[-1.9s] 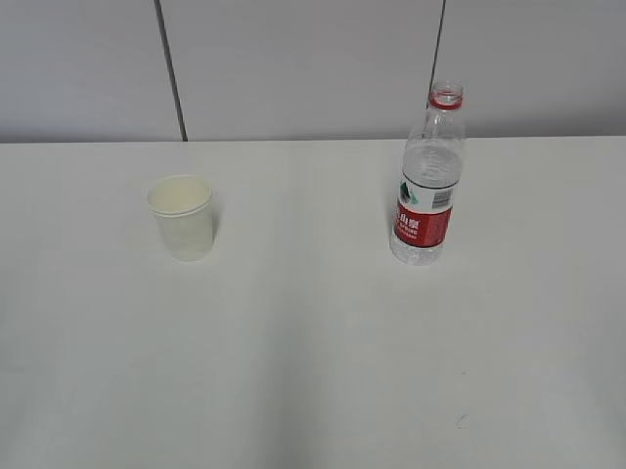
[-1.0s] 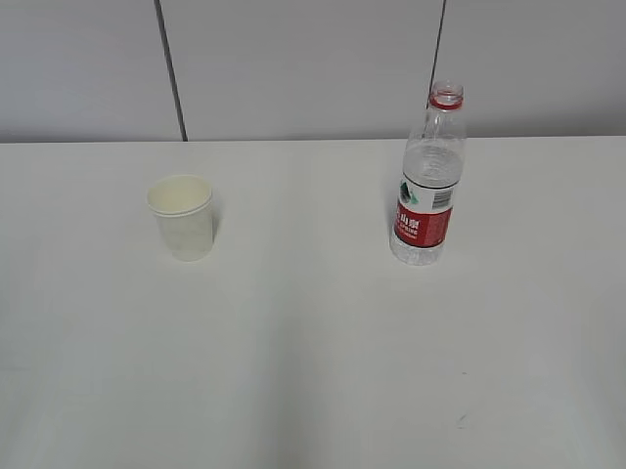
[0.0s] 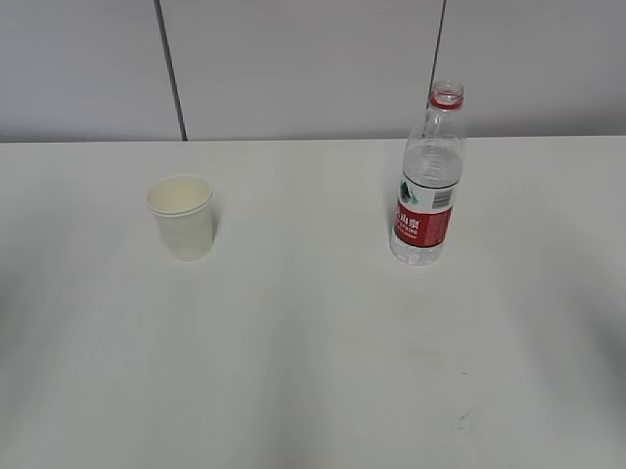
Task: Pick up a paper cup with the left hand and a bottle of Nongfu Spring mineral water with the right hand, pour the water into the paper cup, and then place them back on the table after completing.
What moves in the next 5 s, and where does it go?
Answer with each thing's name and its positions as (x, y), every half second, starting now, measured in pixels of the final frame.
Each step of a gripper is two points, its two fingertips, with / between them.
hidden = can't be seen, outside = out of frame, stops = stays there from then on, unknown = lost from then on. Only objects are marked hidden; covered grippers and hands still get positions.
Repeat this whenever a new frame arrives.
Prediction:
robot's left gripper: outside outside (48, 190)/(70, 195) (75, 203)/(97, 209) (96, 254)/(139, 265) (129, 233)/(170, 247) (181, 216)/(218, 229) (186, 220)/(214, 229) stops
robot's right gripper: outside (593, 150)/outside (542, 177)/(605, 167) (543, 154)/(605, 145) (546, 142)/(609, 134) (548, 136)/(611, 128) (550, 124)/(614, 117) (551, 123)/(614, 116) (545, 130)/(608, 123) (504, 157)/(562, 150) (458, 187)/(513, 180)

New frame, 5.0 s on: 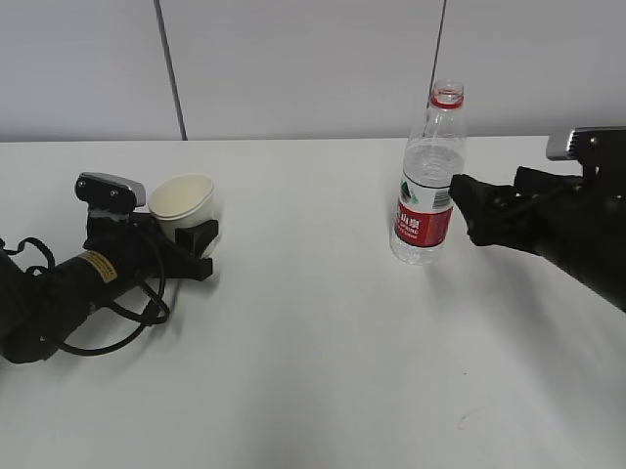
white paper cup: (187, 216) (187, 216) (189, 217) (189, 217) (198, 221) (209, 228) (220, 236) (245, 239) (273, 245) (291, 254) (301, 254)
clear water bottle with red label: (428, 182) (429, 181) (427, 177) (426, 174) (426, 173) (423, 172) (417, 174) (410, 174) (406, 172) stops
robot's left gripper: (188, 220)/(212, 228) (189, 220)/(212, 228) (191, 221)/(214, 229) (191, 221)/(214, 229) (200, 224)/(222, 234) (213, 231)/(234, 242) (223, 237)/(242, 249) (248, 246)/(266, 260) (291, 252)/(309, 269) (301, 257)/(319, 275) (311, 263)/(329, 281)
robot's right gripper: (458, 187)/(513, 180) (428, 192)/(478, 185) (406, 181)/(453, 172) (394, 184)/(438, 176) (399, 183)/(432, 177) (396, 186)/(424, 179) (392, 188)/(420, 178) (385, 192)/(412, 179) (379, 191)/(405, 172) (378, 194)/(398, 164) (392, 182)/(408, 148)

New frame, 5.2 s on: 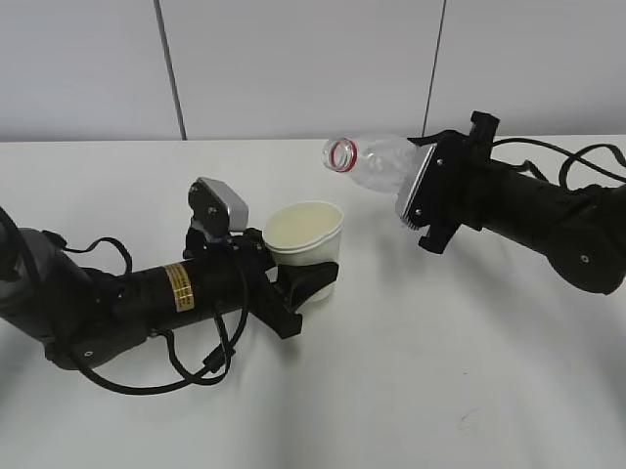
clear water bottle with red label: (408, 169) (407, 167) (407, 162) (406, 156) (405, 155) (405, 152) (405, 148) stops
robot's right gripper: (398, 179)/(412, 145) (401, 179)/(412, 143) (407, 172)/(415, 136) (406, 163)/(414, 127) (407, 161)/(413, 125) (407, 155)/(412, 119) (407, 149)/(412, 114) stops

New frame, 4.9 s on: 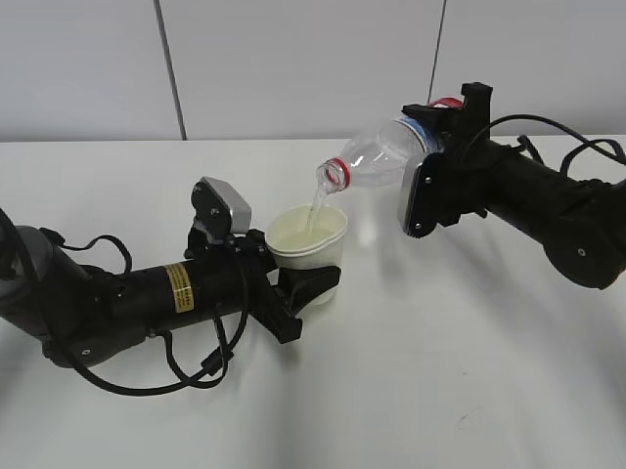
white paper cup: (307, 254) (305, 250) (301, 244) (292, 234) (267, 220) (203, 206) (176, 207) (163, 208) stops
clear water bottle with red label: (404, 145) (406, 142) (410, 133) (420, 130) (424, 134) (424, 134) (424, 134) (424, 134) (424, 134) (424, 135) (424, 146)
robot's left gripper: (315, 255)/(333, 274) (313, 253)/(331, 271) (308, 247)/(327, 263) (300, 237)/(320, 252) (272, 221)/(293, 231) (209, 211)/(231, 218) (172, 209)/(195, 215) (166, 215)/(189, 221) (164, 215)/(190, 221) (155, 218)/(193, 227) (136, 220)/(177, 230)
robot's right gripper: (406, 148)/(413, 112) (403, 148)/(416, 112) (398, 145)/(423, 116) (395, 148)/(426, 135) (396, 150)/(426, 141) (396, 150)/(426, 140) (396, 150)/(426, 140) (396, 150)/(426, 140) (396, 150)/(426, 140) (396, 150)/(426, 141) (398, 164)/(426, 156)

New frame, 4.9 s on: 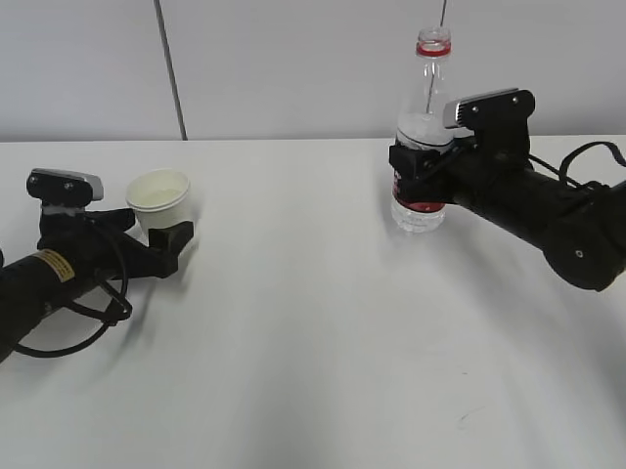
clear water bottle with red label: (424, 138) (422, 172) stops
robot's left gripper: (142, 219)/(182, 228) (120, 217)/(163, 227) (115, 209)/(159, 219) (115, 209)/(159, 219) (115, 208)/(159, 218) (115, 208)/(159, 219) (105, 190)/(150, 201) (77, 155)/(127, 166) (24, 63)/(77, 69) outside/(22, 89) outside
robot's right gripper: (398, 155)/(427, 146) (395, 183)/(423, 176) (394, 183)/(422, 175) (387, 183)/(430, 173) (387, 184)/(431, 176) (401, 203)/(446, 195) (429, 193)/(478, 182) (471, 135)/(525, 123) (512, 47)/(571, 38) (573, 13)/outside (593, 49)/outside

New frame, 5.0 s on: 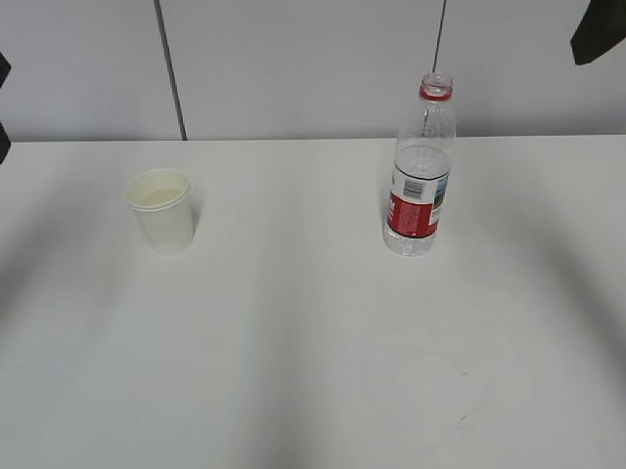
robot's right gripper: (593, 49)/outside (583, 104)/outside (579, 112)/outside (622, 165)/outside outside (433, 121)/outside outside stops

